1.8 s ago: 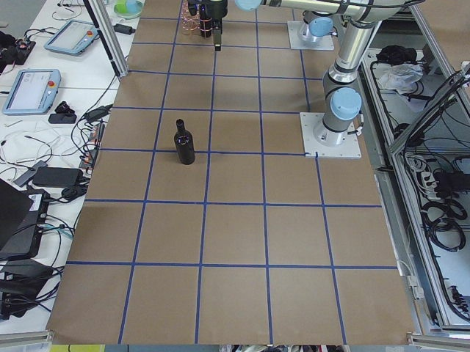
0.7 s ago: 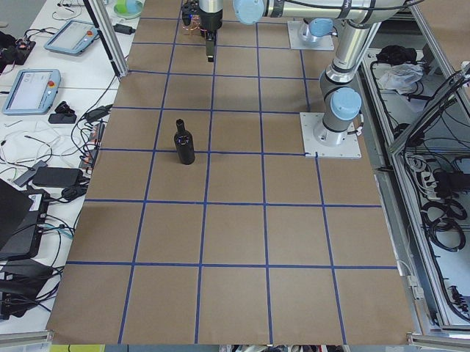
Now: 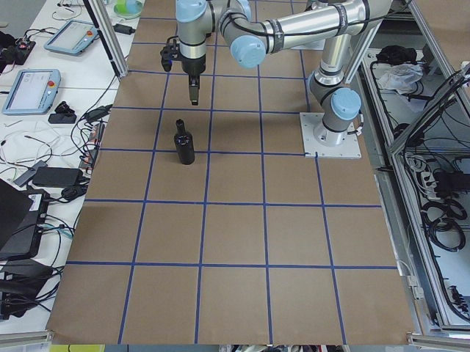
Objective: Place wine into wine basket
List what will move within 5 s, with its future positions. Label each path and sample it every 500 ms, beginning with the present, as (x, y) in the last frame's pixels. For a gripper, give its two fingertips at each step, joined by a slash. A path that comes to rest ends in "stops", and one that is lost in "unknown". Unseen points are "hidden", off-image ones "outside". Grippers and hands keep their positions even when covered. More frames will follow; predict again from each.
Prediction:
dark wine bottle: (184, 144) (184, 144) (184, 144) (184, 144) (184, 144) (184, 140) (184, 124) (190, 107) (211, 88) (231, 70) (238, 65)
robot's left gripper: (195, 104)/(196, 87) (186, 131)/(187, 112) (183, 139)/(185, 120) (183, 138)/(185, 121) (183, 136)/(185, 123) (184, 133)/(184, 126) (183, 127)/(184, 120) (190, 87)/(190, 81) (218, 57)/(216, 53) (237, 50)/(234, 46) (243, 48)/(239, 45)

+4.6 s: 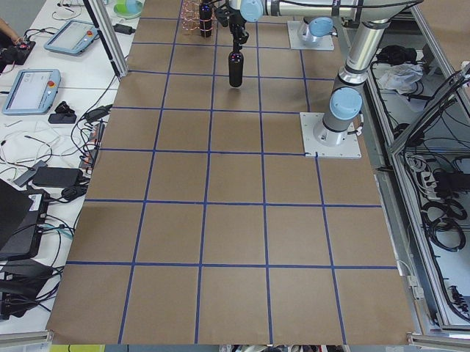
dark wine bottle: (236, 66) (238, 65) (240, 64) (242, 64) stops
robot's left gripper: (239, 50)/(236, 46) (243, 48)/(240, 45) (244, 49)/(240, 45) (246, 49)/(242, 45) (246, 49)/(243, 45) (245, 49)/(238, 40) (226, 45)/(222, 35) (214, 62)/(215, 49) (216, 64)/(217, 50) (219, 62)/(221, 47) (221, 65)/(224, 50)
robot's right gripper: outside outside outside outside outside outside outside outside (232, 9)/outside (242, 23)/(238, 12) (246, 35)/(243, 23)

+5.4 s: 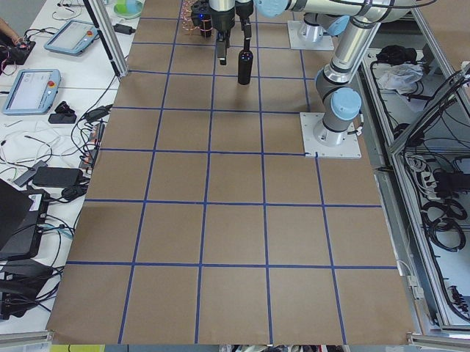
robot's left gripper: (223, 65)/(226, 49) (225, 64)/(228, 49) (225, 64)/(228, 49) (225, 65)/(228, 49) (225, 64)/(228, 49) (225, 64)/(228, 49) (225, 64)/(228, 49) (225, 64)/(228, 48) (225, 64)/(228, 48) (225, 53)/(225, 38) (224, 43)/(224, 30)
robot's right gripper: (247, 43)/(244, 31) (247, 47)/(244, 35) (247, 49)/(245, 39) (248, 52)/(246, 43) (249, 52)/(247, 45) (249, 51)/(248, 46) (248, 50)/(247, 46) (239, 38)/(238, 34) (231, 5)/(230, 2) outside outside

